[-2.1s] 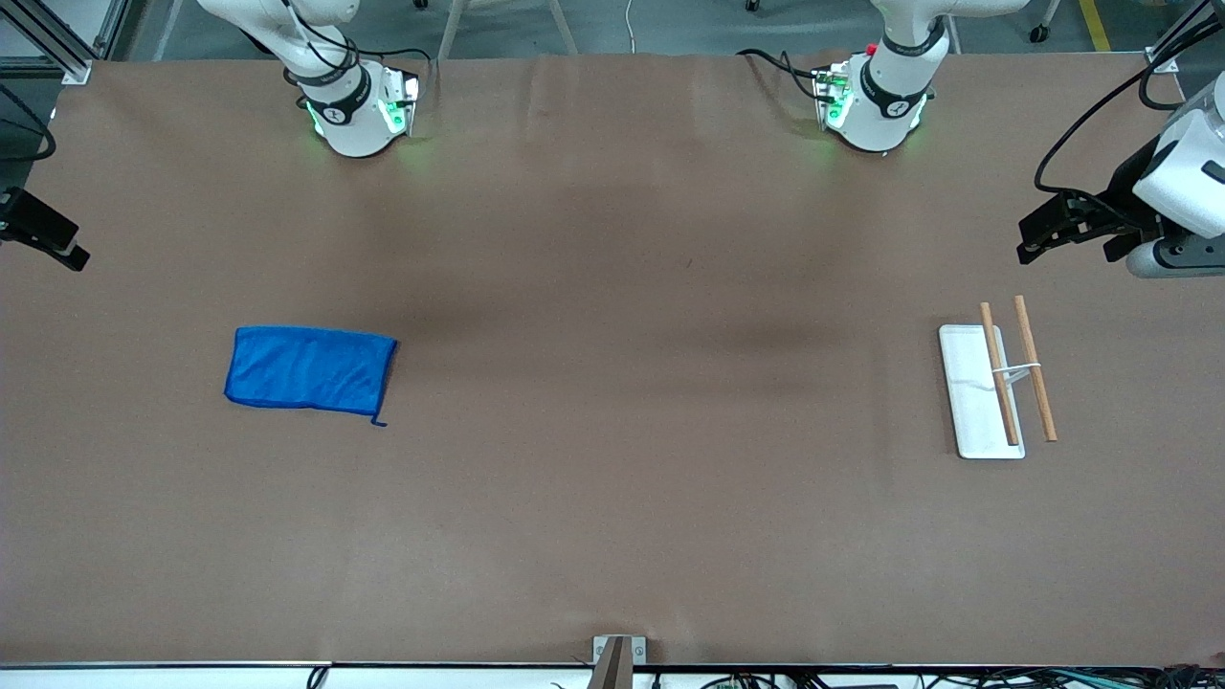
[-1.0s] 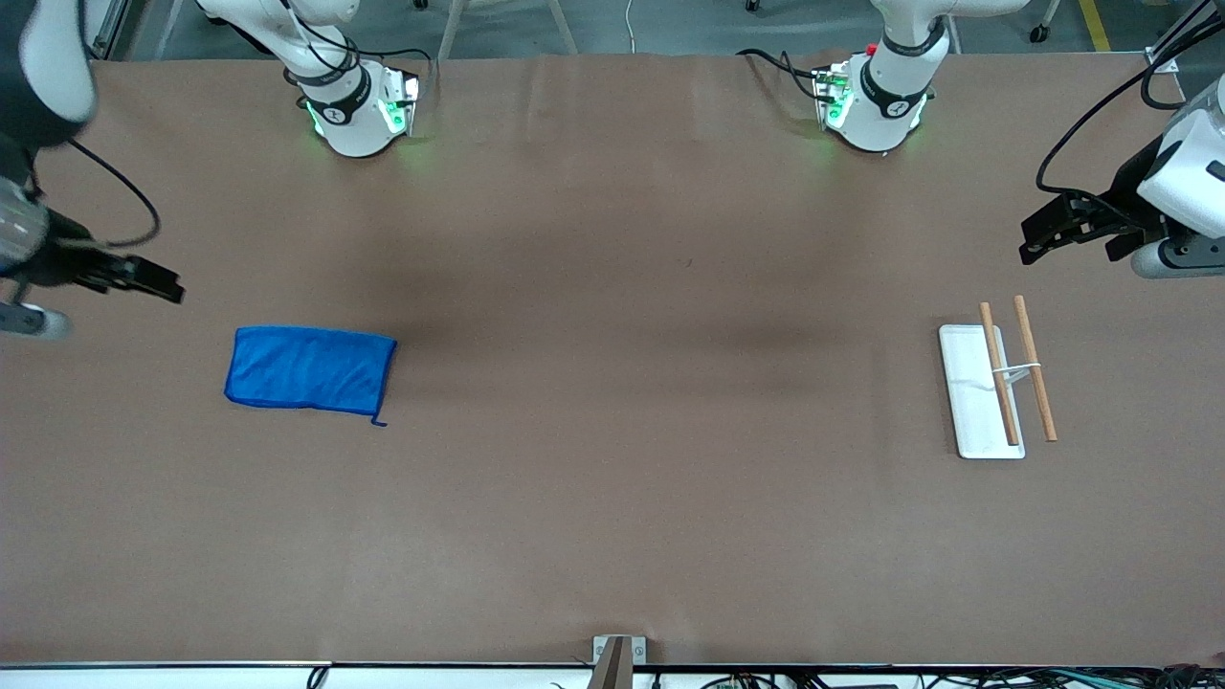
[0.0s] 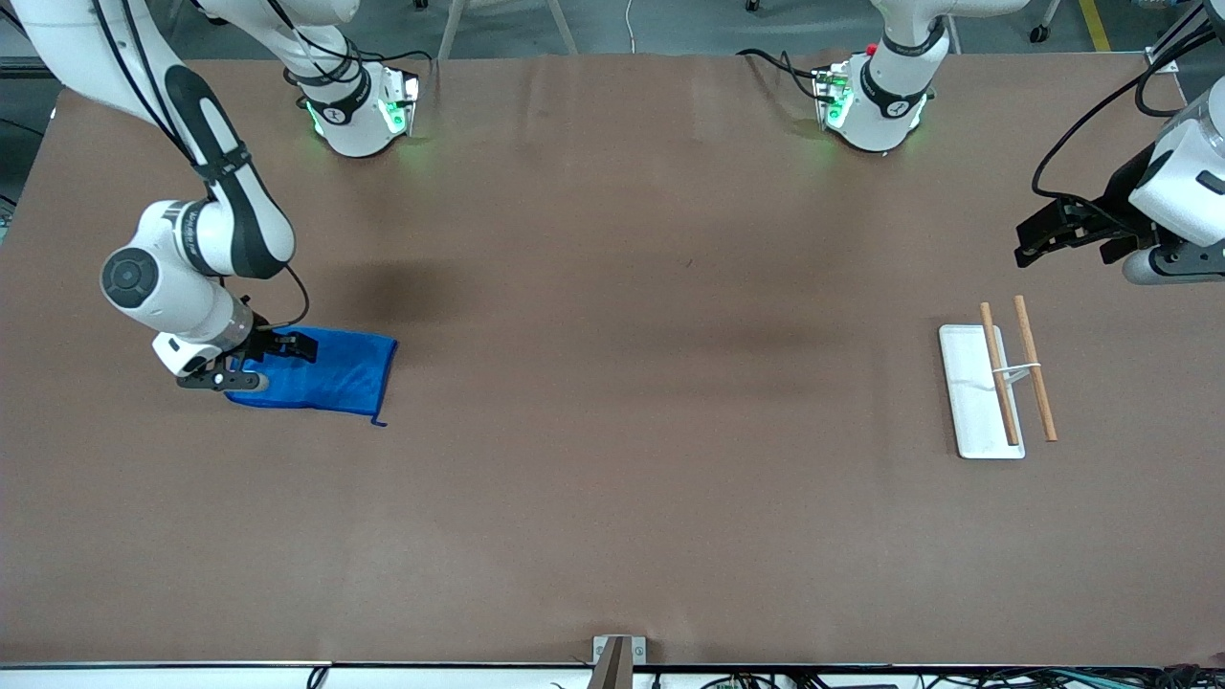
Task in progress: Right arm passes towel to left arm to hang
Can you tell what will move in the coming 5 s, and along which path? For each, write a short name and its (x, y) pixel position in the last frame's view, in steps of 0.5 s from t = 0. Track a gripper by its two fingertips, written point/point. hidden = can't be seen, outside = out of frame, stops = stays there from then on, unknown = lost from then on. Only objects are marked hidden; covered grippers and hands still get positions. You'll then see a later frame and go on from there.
blue towel: (310, 369) (310, 369) (312, 369) (314, 369) (330, 369) (348, 369) (417, 349) (557, 300) (697, 252) (763, 235) (770, 235)
robot's left gripper: (1021, 260)/(1099, 257) (1020, 261)/(1098, 258) (1020, 261)/(1098, 258) (1019, 262)/(1097, 259) (1019, 262)/(1096, 259) (1018, 263)/(1096, 259) (1013, 262)/(1090, 260) (961, 255)/(1032, 258) (872, 236)/(927, 251) (802, 227)/(833, 249) (812, 223)/(816, 247)
robot's right gripper: (259, 355)/(308, 356) (265, 365)/(312, 363) (271, 363)/(316, 361) (286, 359)/(317, 357) (297, 345)/(300, 345) (287, 348)/(290, 348) (414, 331)/(416, 330) (586, 281)/(587, 280) (699, 224)/(700, 223) (752, 213)/(752, 211) (763, 212)/(763, 210)

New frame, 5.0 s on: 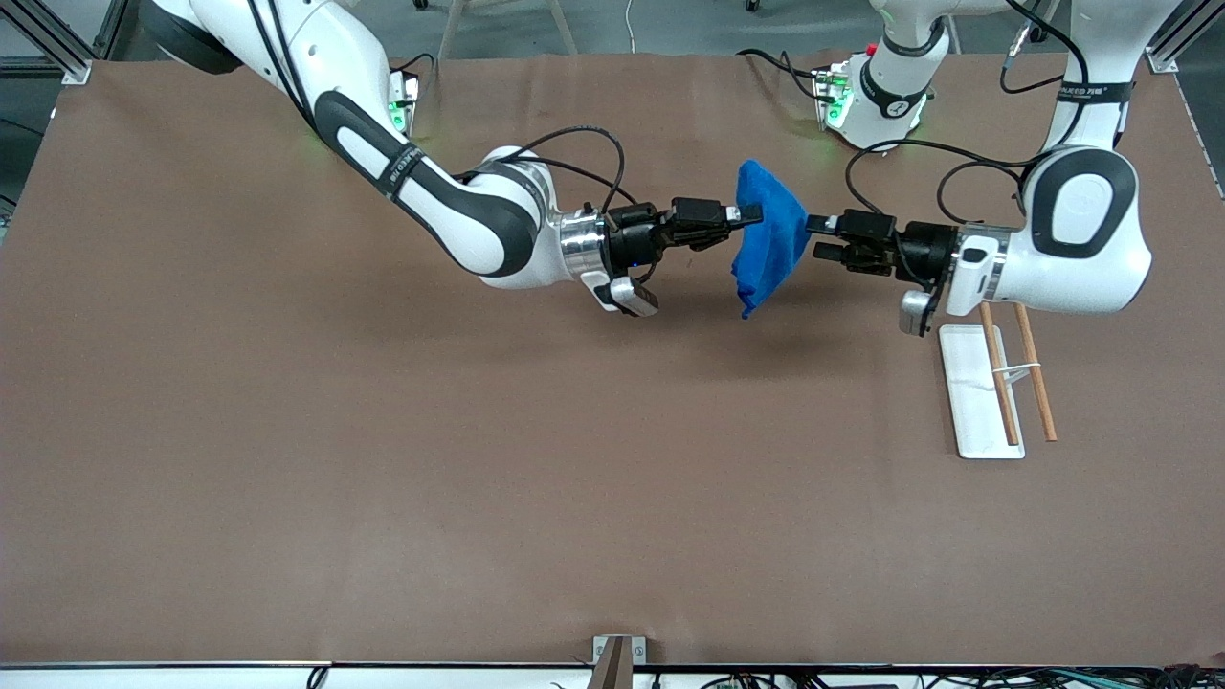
blue towel: (769, 235) (771, 235) (773, 235) (778, 236) (782, 247) (817, 288) (927, 333) (921, 340) (965, 347) (1008, 354) (1024, 359)
robot's left gripper: (807, 224)/(814, 248) (822, 223)/(817, 246) (809, 227)/(805, 246) (802, 236)/(801, 239) (820, 249)/(820, 249) (855, 265)/(854, 266) (930, 291)/(930, 292) (997, 309)/(998, 310) (1075, 318)/(1076, 318) (1101, 337)/(1101, 337) (1106, 340)/(1111, 341)
robot's right gripper: (763, 211)/(763, 210) (765, 212)/(764, 211) (767, 211)/(766, 209) (767, 210)/(767, 209) (768, 213)/(768, 212) (699, 288)/(704, 278) (548, 370)/(581, 366) (349, 410)/(404, 413) (115, 372)/(185, 386) (7, 266)/(81, 290) outside/(63, 284)

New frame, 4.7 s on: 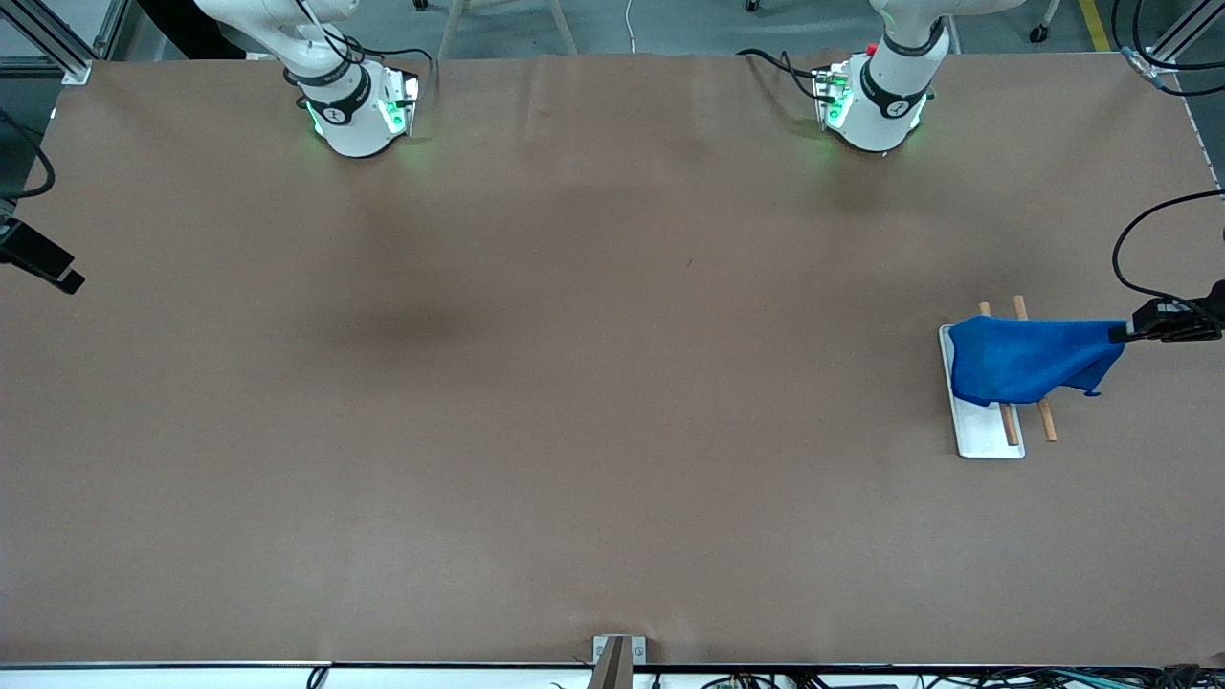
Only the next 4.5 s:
robot's left gripper: (1111, 337)/(1112, 338) (1106, 338)/(1122, 342) (1130, 339)/(1174, 351) (1171, 329)/(1223, 343) (1136, 316)/(1203, 327) (1033, 284)/(1102, 289) (1039, 271)/(1112, 277) (1091, 253)/(1177, 258) (1076, 244)/(1157, 245) (1069, 247)/(1149, 248)

